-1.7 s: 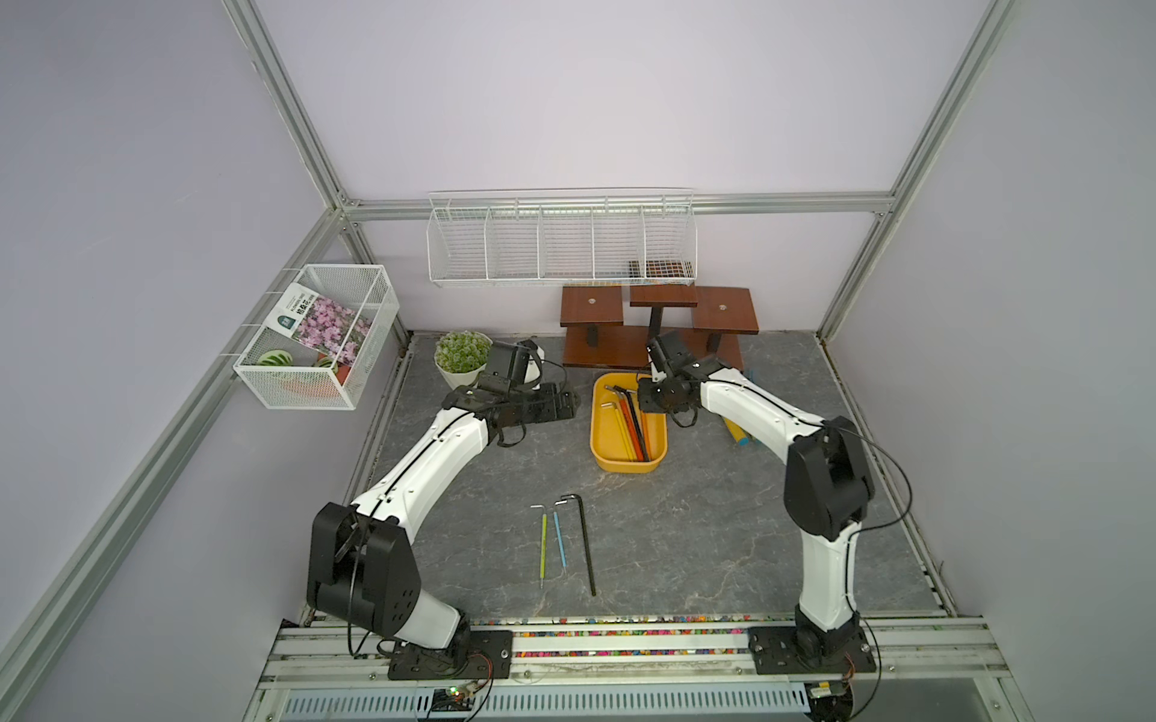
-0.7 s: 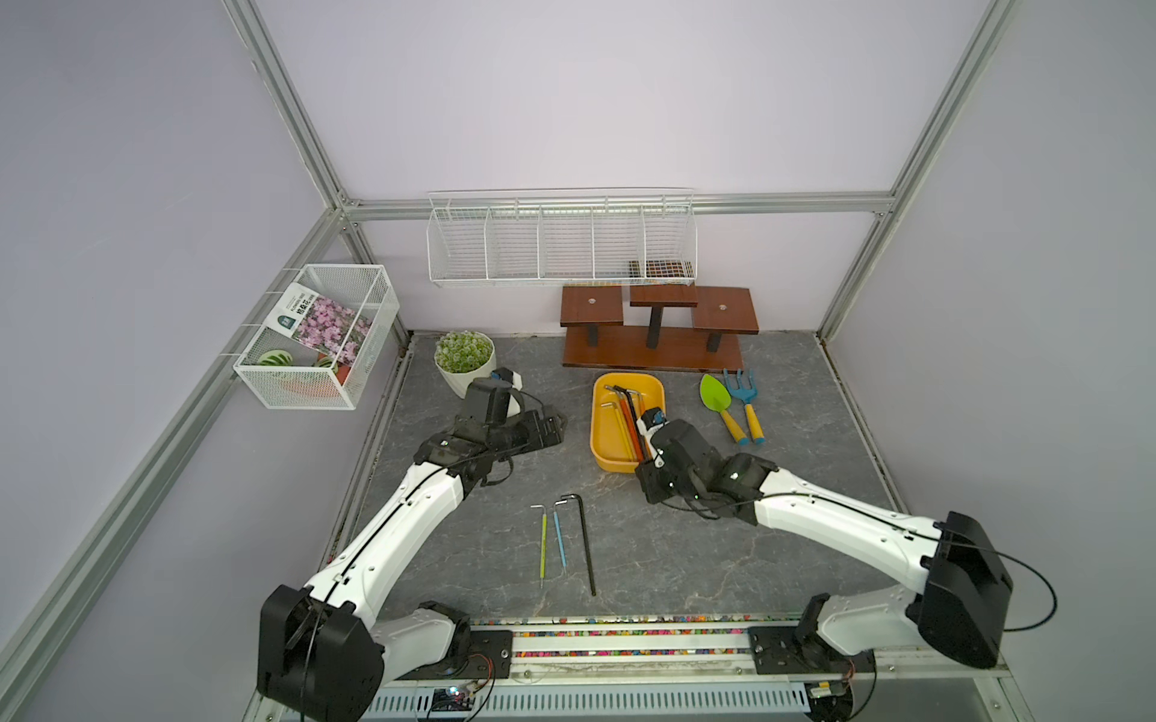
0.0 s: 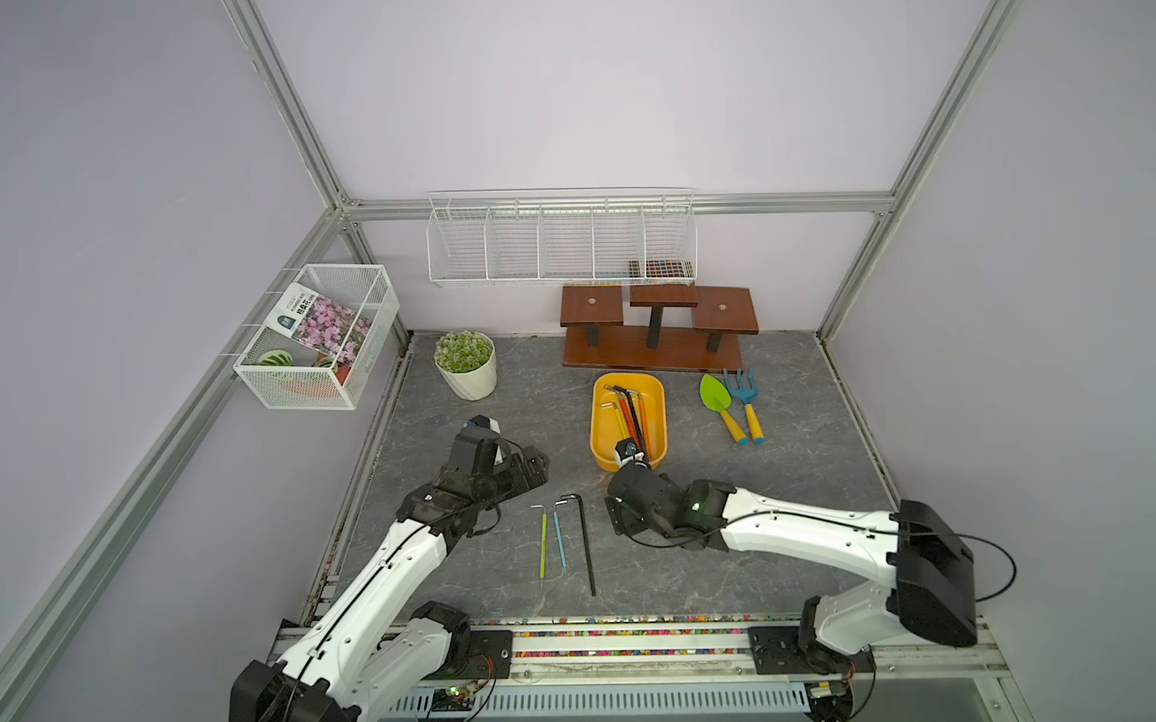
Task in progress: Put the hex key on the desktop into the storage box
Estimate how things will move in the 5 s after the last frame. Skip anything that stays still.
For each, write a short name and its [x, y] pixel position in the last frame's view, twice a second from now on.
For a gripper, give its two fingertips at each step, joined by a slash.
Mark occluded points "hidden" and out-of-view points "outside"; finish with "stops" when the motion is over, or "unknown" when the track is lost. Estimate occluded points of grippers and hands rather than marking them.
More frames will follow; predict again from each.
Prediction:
black hex key: [585, 540] [585, 540] [585, 540] [586, 541] [592, 541] [611, 538] [617, 505] [615, 452] [615, 429] stops
robot's right gripper: [610, 504]/[644, 489] [579, 528]/[609, 518] [564, 533]/[590, 526] [571, 531]/[590, 526] [588, 527]/[591, 527] [603, 520]/[606, 519] [608, 495]/[612, 494] [614, 431]/[617, 431] [615, 415]/[618, 415] [625, 406]/[628, 407] [621, 409]/[637, 412]

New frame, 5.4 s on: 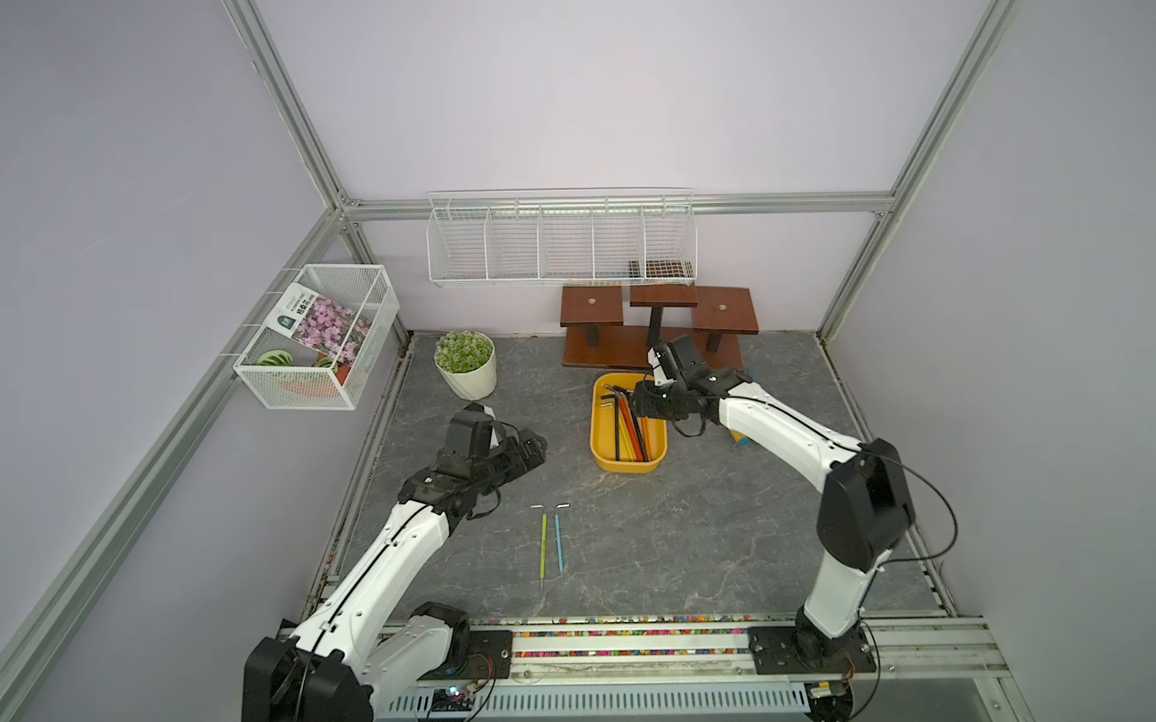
blue hex key: [558, 536] [558, 536] [558, 536] [558, 536] [571, 532] [601, 506] [623, 427] stops
robot's left gripper: [507, 465]/[545, 443] [500, 464]/[538, 440] [487, 474]/[523, 447] [480, 486]/[514, 457] [481, 485]/[515, 456] [487, 485]/[520, 456] [497, 487]/[529, 458] [502, 490]/[534, 461] [491, 473]/[524, 444] [477, 472]/[511, 442] [472, 478]/[506, 447]
robot's right gripper: [629, 405]/[649, 407] [614, 463]/[640, 460] [558, 516]/[581, 508] [553, 534]/[571, 526] [557, 531]/[563, 529] [597, 503]/[599, 502] [620, 414]/[622, 413] [616, 420]/[637, 420] [592, 456]/[617, 452] [553, 530]/[576, 523] [534, 538]/[557, 533]

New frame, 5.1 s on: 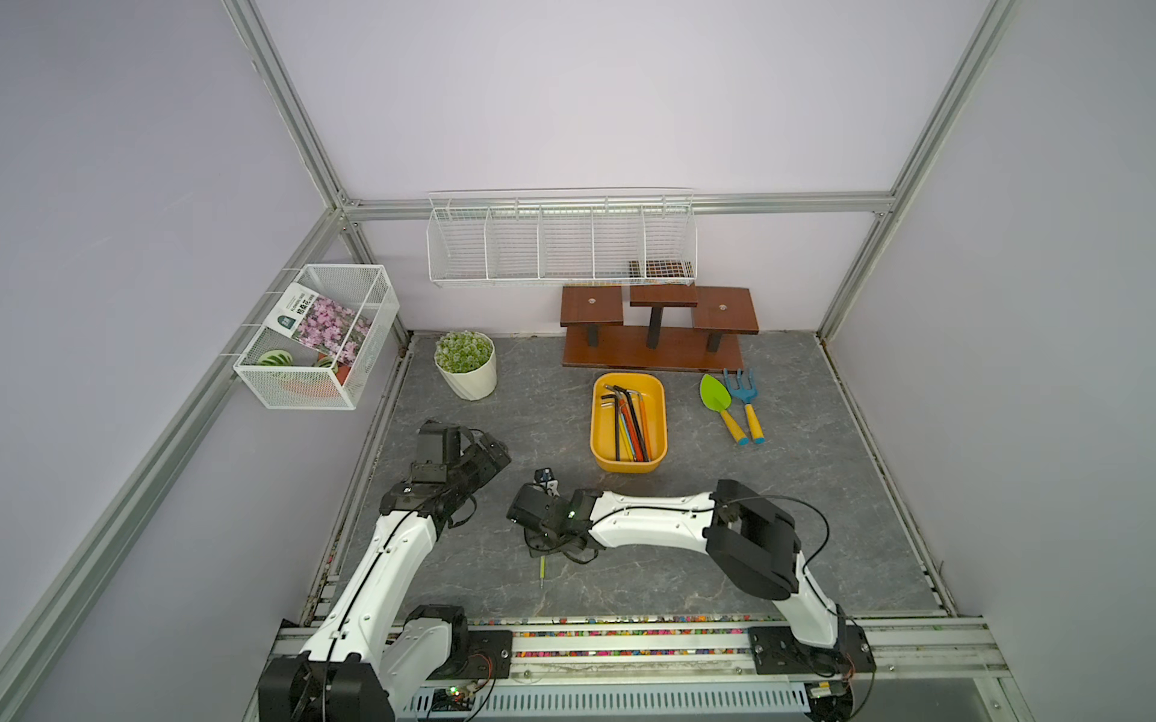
yellow-green hex key: [544, 540] [561, 541] [582, 534] [589, 529] [589, 529] [589, 529] [591, 529] [602, 491] [617, 438] [631, 427] [636, 428]
robot's left gripper: [471, 479]/[505, 448] [472, 481]/[505, 449] [488, 482]/[520, 452] [506, 475]/[540, 449] [496, 475]/[531, 448] [493, 474]/[529, 447] [492, 476]/[527, 448] [492, 476]/[527, 448] [494, 472]/[530, 446] [473, 456]/[513, 433] [434, 437]/[478, 415]
robot's right gripper: [533, 538]/[556, 533] [549, 534]/[552, 533] [590, 502]/[591, 502] [599, 418]/[605, 418] [578, 508]/[598, 501] [575, 530]/[593, 523] [581, 523]/[583, 522] [595, 489]/[597, 489] [619, 406]/[621, 406] [618, 412]/[636, 413] [640, 406]/[682, 405]

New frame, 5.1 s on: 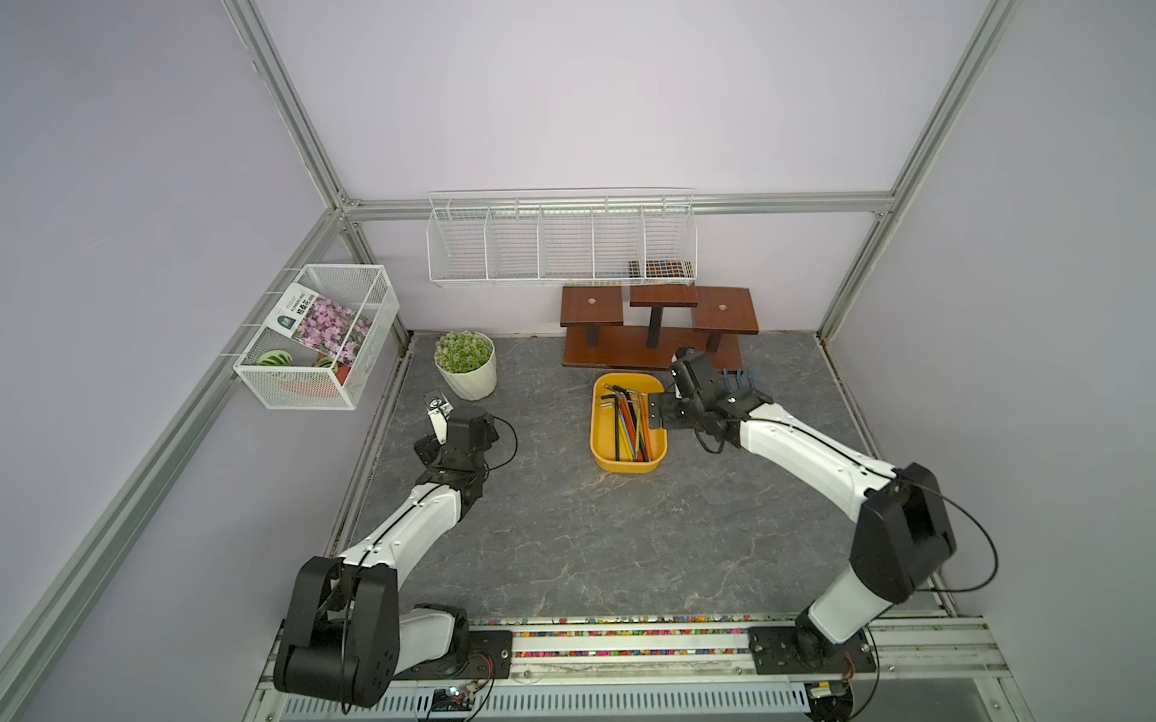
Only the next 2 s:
robot's right gripper: [651, 409]/[694, 406] [754, 437]/[801, 439] stops

